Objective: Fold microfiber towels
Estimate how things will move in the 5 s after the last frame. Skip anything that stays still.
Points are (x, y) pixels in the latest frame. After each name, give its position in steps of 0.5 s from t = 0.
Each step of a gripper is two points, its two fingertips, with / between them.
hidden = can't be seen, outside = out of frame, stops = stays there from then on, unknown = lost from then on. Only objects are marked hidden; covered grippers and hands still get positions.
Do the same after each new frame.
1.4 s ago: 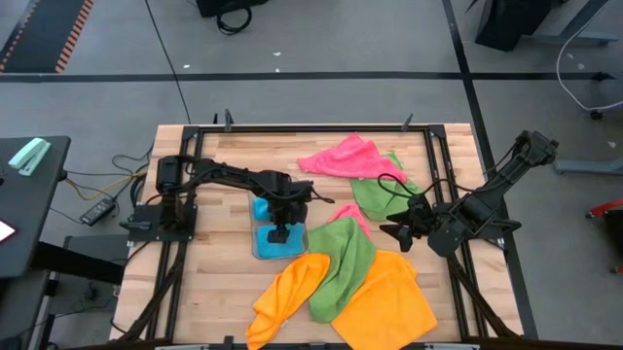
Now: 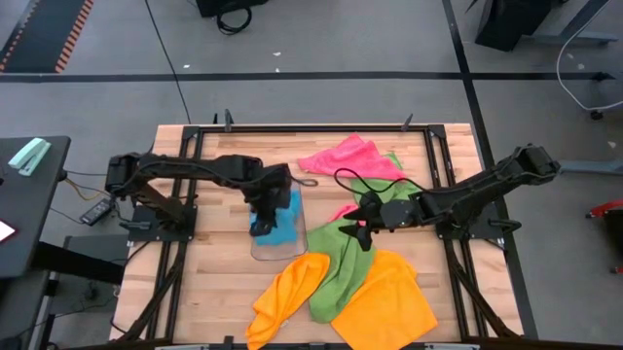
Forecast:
blue microfiber towel: (277, 222) (284, 219) (291, 216) (297, 214) (299, 213) (302, 213) (301, 214) (298, 217) (295, 220) (293, 224) (284, 228)
robot's left gripper: (277, 225)/(276, 227) (283, 224)/(282, 225) (289, 220)/(289, 221) (301, 212)/(301, 213) (302, 212)/(301, 213) (301, 203)/(301, 204) (300, 212)/(299, 213) (295, 214)/(295, 215) (302, 221)/(301, 222) (291, 225)/(290, 225) (282, 231)/(282, 232)
robot's right gripper: (339, 228)/(344, 216) (338, 228)/(343, 216) (333, 221)/(338, 207) (317, 221)/(318, 204) (314, 233)/(311, 217) (331, 251)/(325, 235) (324, 200)/(328, 183) (318, 228)/(318, 210) (324, 217)/(322, 198) (346, 195)/(347, 176) (342, 200)/(344, 183)

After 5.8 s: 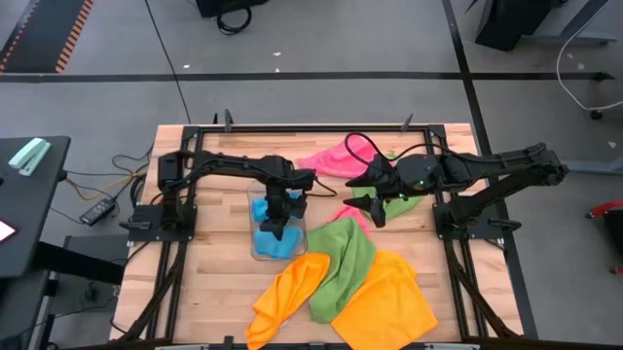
robot's left gripper: (280, 240)/(280, 240) (281, 241)/(281, 242) (286, 236)/(285, 240) (286, 226)/(284, 234) (286, 224)/(283, 232) (278, 230)/(277, 233) (282, 225)/(281, 227) (283, 217)/(282, 224) (286, 223)/(284, 233) (301, 238)/(296, 244) (304, 240)/(294, 247)

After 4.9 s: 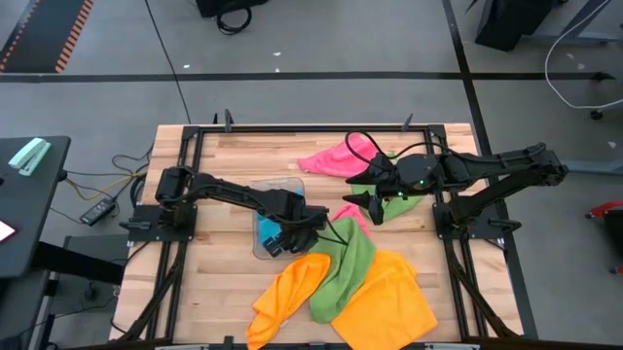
robot's left gripper: (303, 239)/(294, 246) (299, 240)/(292, 245) (297, 238)/(296, 239) (303, 230)/(303, 231) (304, 235)/(304, 235) (309, 236)/(307, 240) (305, 227)/(302, 239) (291, 215)/(290, 224) (290, 219)/(289, 235) (292, 222)/(292, 233) (291, 224)/(290, 225)

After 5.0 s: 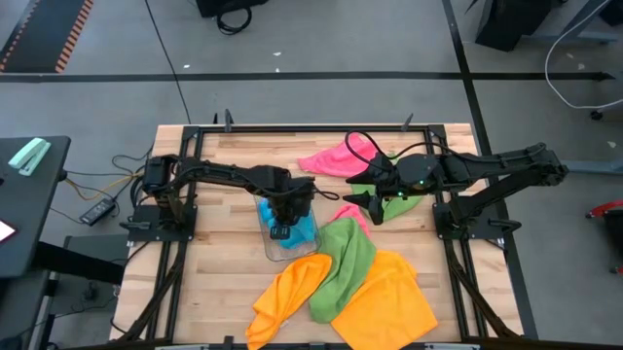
blue microfiber towel: (291, 227) (307, 225) (353, 219) (358, 239) (356, 244) (355, 244) (354, 244) (354, 244) (357, 238) (352, 213) (355, 220)
robot's left gripper: (291, 224)/(290, 225) (300, 223)/(300, 224) (354, 220)/(354, 221) (359, 246)/(360, 246) (345, 243)/(348, 247) (345, 229)/(351, 237) (348, 214)/(353, 221) (342, 216)/(345, 223) (335, 216)/(335, 225) (332, 213)/(332, 222) (324, 207)/(324, 215)
robot's right gripper: (343, 198)/(346, 182) (351, 196)/(355, 180) (368, 193)/(373, 180) (384, 199)/(389, 188) (378, 217)/(382, 204) (374, 232)/(379, 221) (369, 238)/(373, 227) (366, 242)/(367, 238) (361, 234)/(362, 234) (355, 204)/(356, 204) (357, 211)/(358, 211)

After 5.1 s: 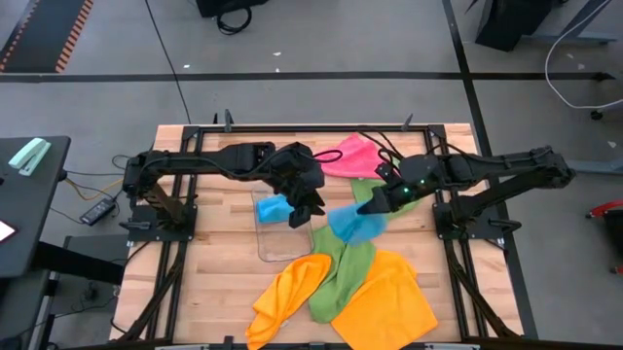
blue microfiber towel: (356, 223) (364, 240) (400, 256) (409, 266) (394, 273) (369, 264) (362, 263) stops
robot's left gripper: (324, 208)/(324, 216) (325, 217)/(325, 232) (327, 218)/(327, 231) (327, 218)/(327, 231) (324, 219)/(324, 231) (324, 218)/(324, 230) (324, 217)/(323, 228) (326, 224)/(326, 236) (335, 243)/(335, 254) (342, 244)/(342, 254) (370, 233)/(372, 243)
robot's right gripper: (358, 213)/(358, 213) (368, 232)/(368, 232) (415, 263)/(416, 263) (439, 272)/(440, 272) (385, 271)/(385, 271) (343, 256)/(347, 254) (337, 248)/(343, 245) (363, 253)/(369, 245) (388, 260)/(389, 247) (410, 246)/(411, 233) (406, 241)/(407, 227)

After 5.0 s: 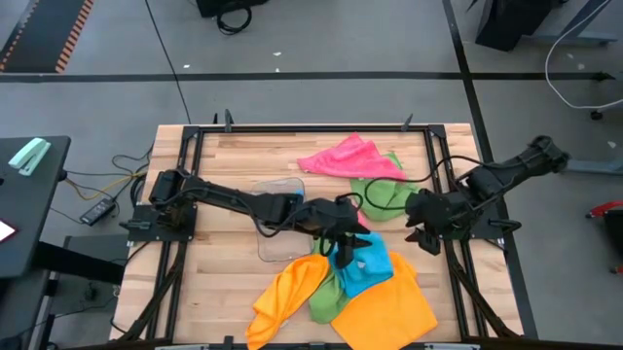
robot's left gripper: (370, 233)/(372, 243) (358, 230)/(360, 237) (348, 227)/(349, 234) (335, 231)/(335, 238) (347, 230)/(347, 236) (359, 247)/(359, 252) (359, 245)/(361, 251) (353, 251)/(353, 258) (353, 253)/(349, 263) (349, 252)/(347, 257) (342, 256)/(342, 256)
robot's right gripper: (406, 241)/(407, 227) (394, 219)/(398, 205) (380, 205)/(390, 195) (376, 223)/(387, 216) (386, 231)/(392, 217) (405, 249)/(407, 233) (404, 253)/(406, 236) (400, 252)/(403, 237) stops

